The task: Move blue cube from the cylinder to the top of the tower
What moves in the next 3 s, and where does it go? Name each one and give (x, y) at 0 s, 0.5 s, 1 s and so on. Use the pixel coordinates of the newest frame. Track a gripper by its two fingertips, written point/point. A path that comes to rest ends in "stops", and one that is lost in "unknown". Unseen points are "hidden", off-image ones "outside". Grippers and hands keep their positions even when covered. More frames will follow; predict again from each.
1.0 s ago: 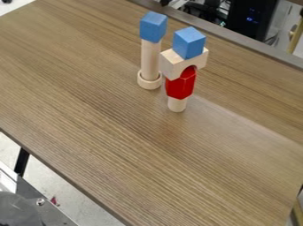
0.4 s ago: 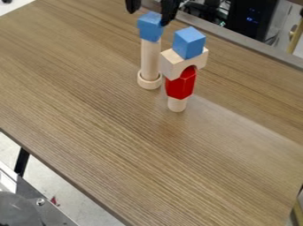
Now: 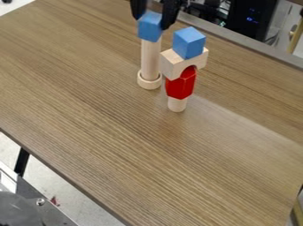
blue cube: (151, 27) (152, 23) (171, 13) (180, 17) (189, 21) (191, 22) (190, 23)
black robot gripper: (137, 19)/(164, 29) (144, 19)/(166, 29) (165, 8)/(187, 18) (174, 13)/(195, 23) (183, 18)/(204, 29) (184, 19)/(207, 31) (181, 18)/(207, 30)

